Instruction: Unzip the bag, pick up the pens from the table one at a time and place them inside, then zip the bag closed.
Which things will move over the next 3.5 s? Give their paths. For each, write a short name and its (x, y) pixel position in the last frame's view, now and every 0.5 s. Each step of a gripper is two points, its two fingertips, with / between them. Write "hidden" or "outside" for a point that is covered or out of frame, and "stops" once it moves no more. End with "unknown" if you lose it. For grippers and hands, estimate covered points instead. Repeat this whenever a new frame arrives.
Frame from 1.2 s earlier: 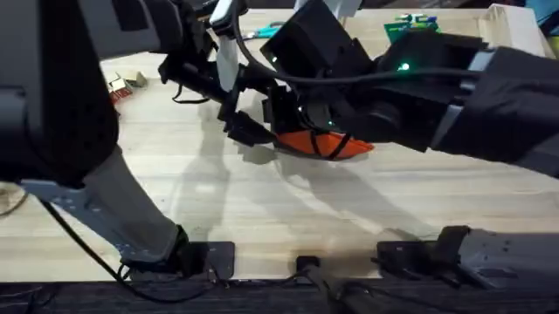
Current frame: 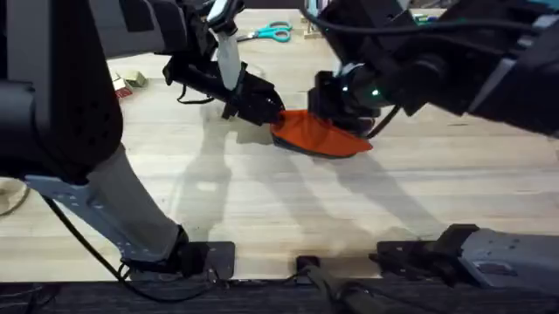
robot's left gripper: (283, 116)/(283, 116) (284, 117)/(284, 117) (287, 118)/(287, 118) (286, 118)/(286, 118) (283, 117)/(283, 118) (284, 105)/(281, 130) (284, 102)/(280, 134) (271, 88)/(266, 128)
robot's right gripper: (319, 108)/(319, 108) (380, 113)/(380, 113) (385, 136)/(386, 136) (389, 128)/(397, 130) (377, 113)/(423, 115) (379, 115)/(429, 113) stops

